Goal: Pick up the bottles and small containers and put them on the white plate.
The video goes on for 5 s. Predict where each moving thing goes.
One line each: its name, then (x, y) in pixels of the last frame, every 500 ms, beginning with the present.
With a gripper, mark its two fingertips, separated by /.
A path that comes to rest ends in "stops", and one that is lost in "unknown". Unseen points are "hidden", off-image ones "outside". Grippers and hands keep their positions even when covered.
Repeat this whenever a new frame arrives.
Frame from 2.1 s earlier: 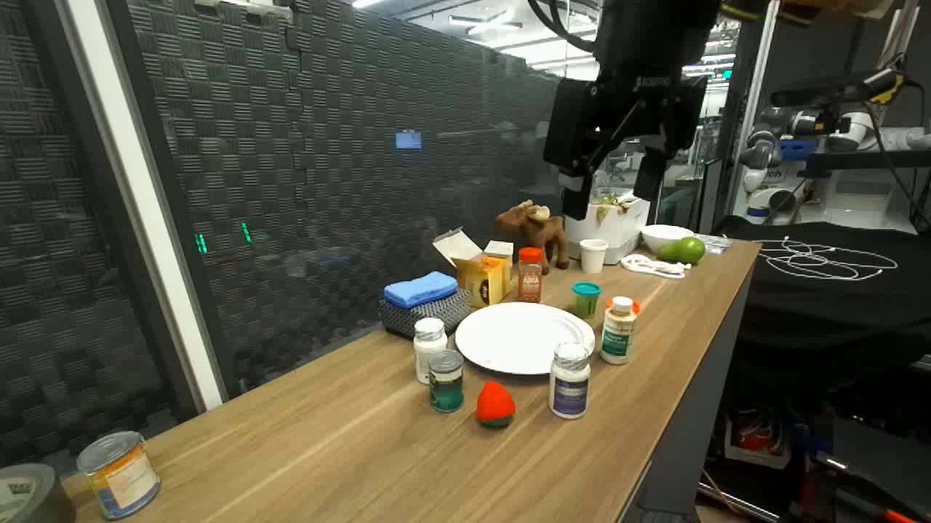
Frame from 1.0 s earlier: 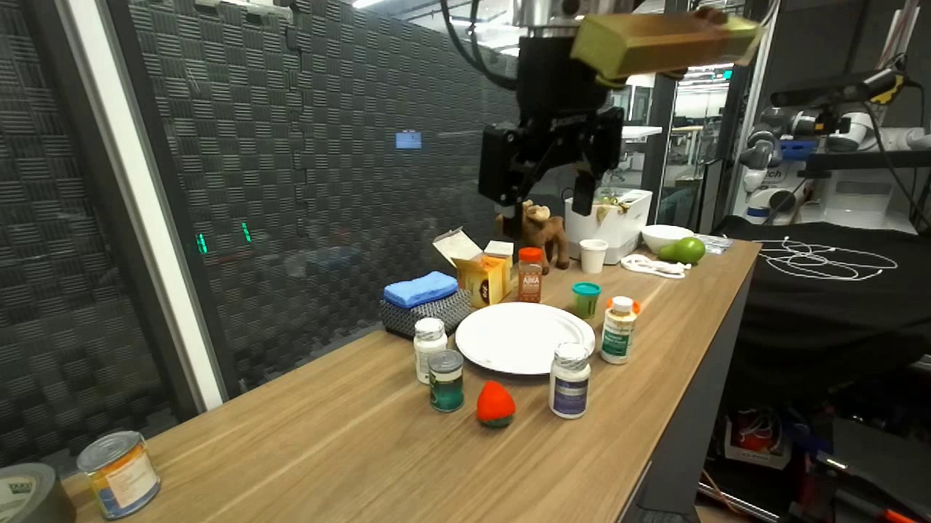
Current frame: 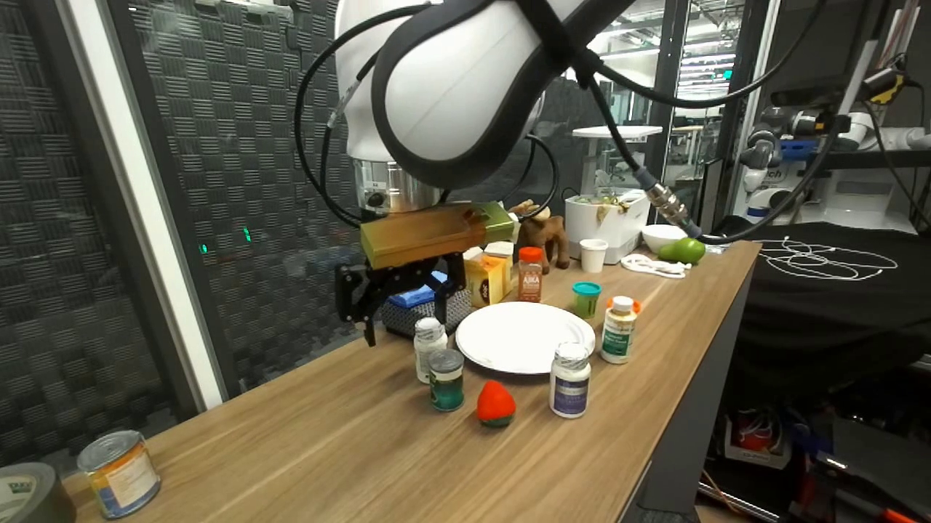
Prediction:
white pill bottle: (431, 350) (431, 350) (431, 350) (431, 350) (438, 340) (457, 314) (476, 288) (482, 297) (489, 307) (494, 314) (495, 314)
gripper: (438, 320)/(374, 340) (437, 300)/(375, 318) (450, 328)/(391, 352) (454, 322)/(396, 345) (439, 328)/(406, 341) (440, 292)/(412, 300) (488, 268)/(462, 273) (504, 295)/(480, 299) (505, 296)/(480, 300) (490, 242)/(435, 252) (448, 274)/(377, 289)

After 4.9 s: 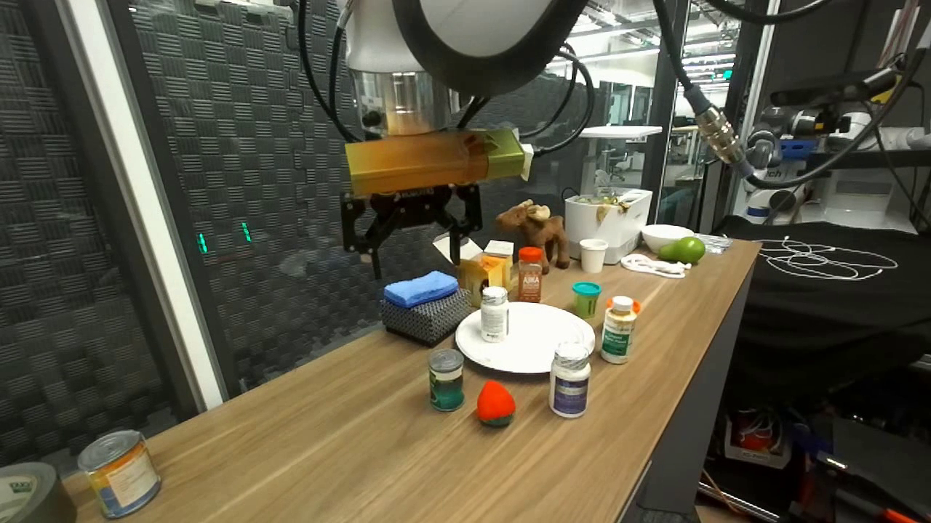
dark green bottle with grey cap: (445, 381) (445, 381) (445, 381) (445, 381) (447, 376) (462, 324) (487, 328) (498, 334) stops
gripper: (452, 260)/(382, 273) (454, 343)/(387, 369) (458, 342)/(397, 372) (463, 347)/(411, 376) (457, 355)/(430, 370) (473, 308)/(447, 318) (505, 311)/(480, 320) (511, 320)/(486, 329) (512, 315)/(472, 327) (522, 274)/(464, 286) (549, 284)/(484, 300)

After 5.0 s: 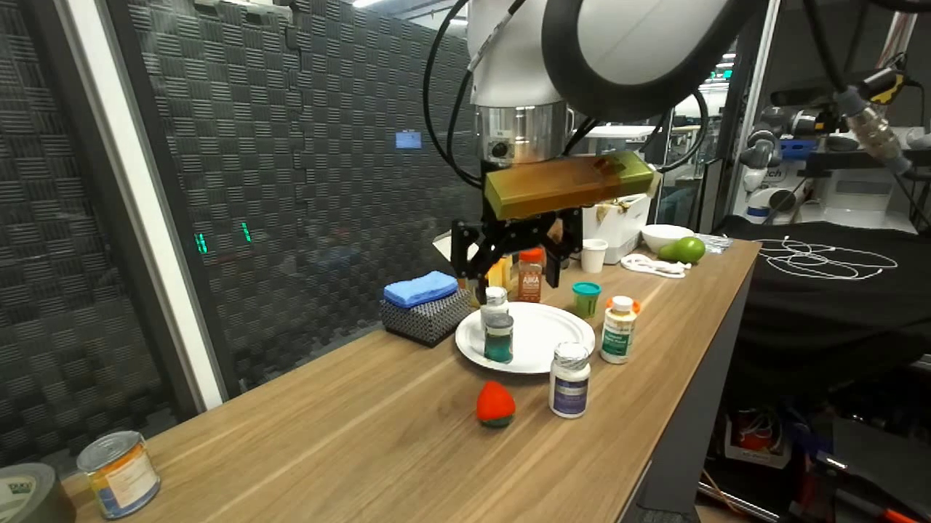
white bottle with purple label: (569, 381) (569, 381) (569, 381) (569, 381) (572, 379) (581, 347) (562, 313) (537, 332) (529, 339) stops
gripper: (549, 284)/(484, 300) (590, 313)/(527, 336) (602, 329)/(540, 349) (591, 344)/(532, 362) (585, 355)/(553, 365) (597, 325)/(567, 332) (578, 287)/(549, 292) (550, 312)/(523, 317) (539, 324)/(511, 330) (557, 292)/(501, 300) (571, 246)/(518, 248)

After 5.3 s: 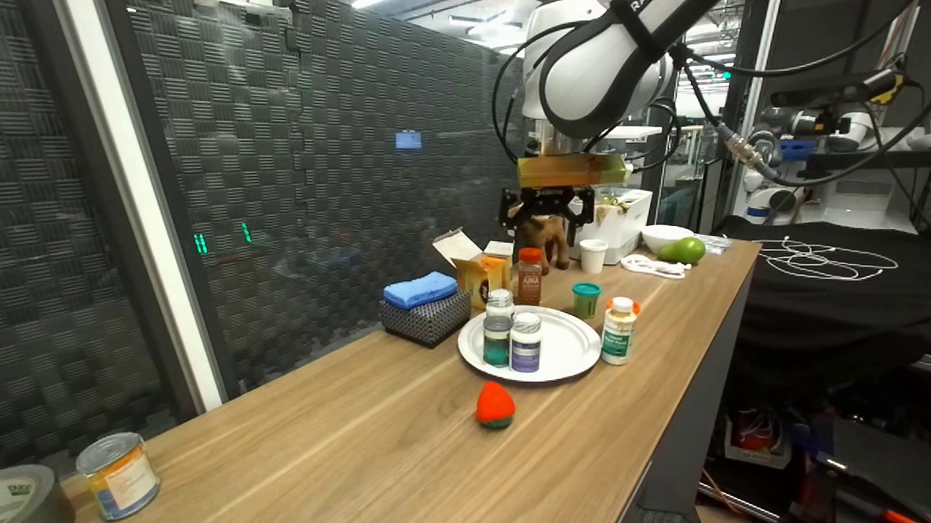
spice bottle with red cap: (529, 276) (529, 276) (529, 276) (528, 273) (522, 253) (523, 267) (526, 286) (528, 305) (525, 322) stops
gripper: (569, 244)/(519, 247) (562, 250)/(516, 253) (549, 257)/(520, 258) (544, 255)/(521, 256) (537, 231)/(511, 231) (539, 250)/(511, 252) (549, 269)/(520, 272) (542, 284)/(512, 286) (540, 298)/(510, 302) (549, 291)/(501, 297) (582, 249)/(528, 255)

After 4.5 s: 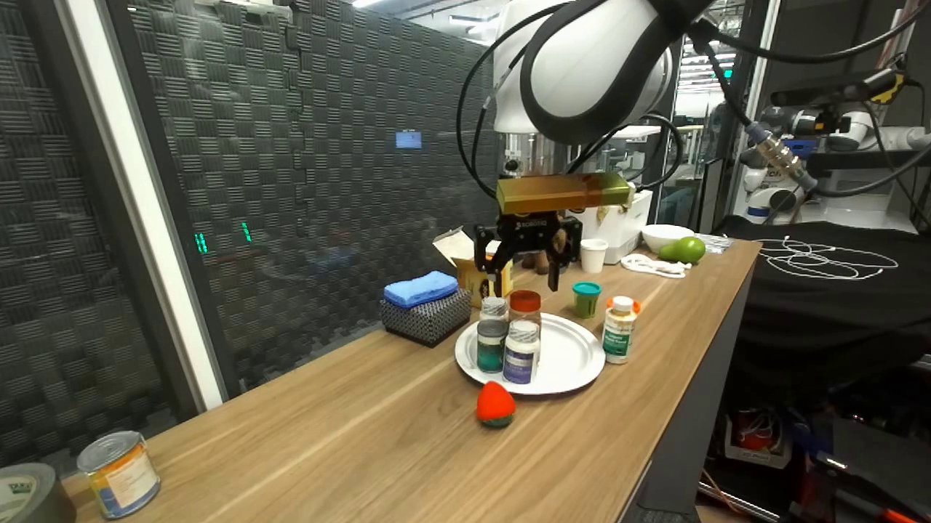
small green tub with teal lid: (585, 299) (585, 299) (585, 299) (585, 299) (585, 299) (583, 295) (573, 276) (556, 266) (534, 279) (533, 291) (530, 305)
gripper: (550, 288)/(501, 295) (585, 249)/(531, 255) (606, 282)/(555, 290) (618, 294)/(567, 298) (615, 299)/(565, 298) (603, 304)/(571, 302) (604, 292)/(578, 290) (567, 264)/(540, 263) (550, 284)/(521, 284) (548, 296)/(519, 294) (546, 308)/(518, 305)

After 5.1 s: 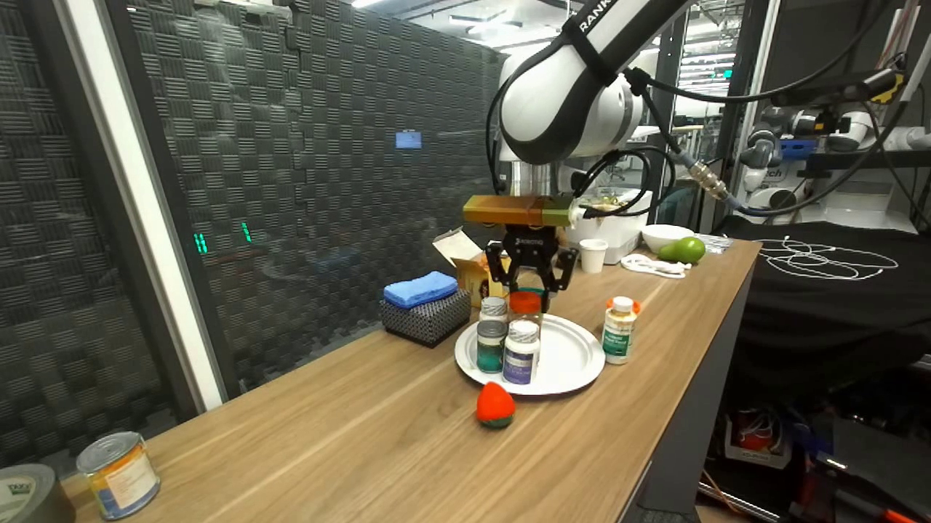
gripper: (545, 312)/(518, 308) (543, 319)/(517, 314) (538, 318)/(513, 313) (545, 314)/(502, 304) (564, 279)/(516, 269) (599, 251)/(547, 241) (641, 279)/(582, 266) (664, 299)/(606, 283) (658, 305)/(602, 288) (653, 314)/(599, 296) (652, 320)/(598, 302)

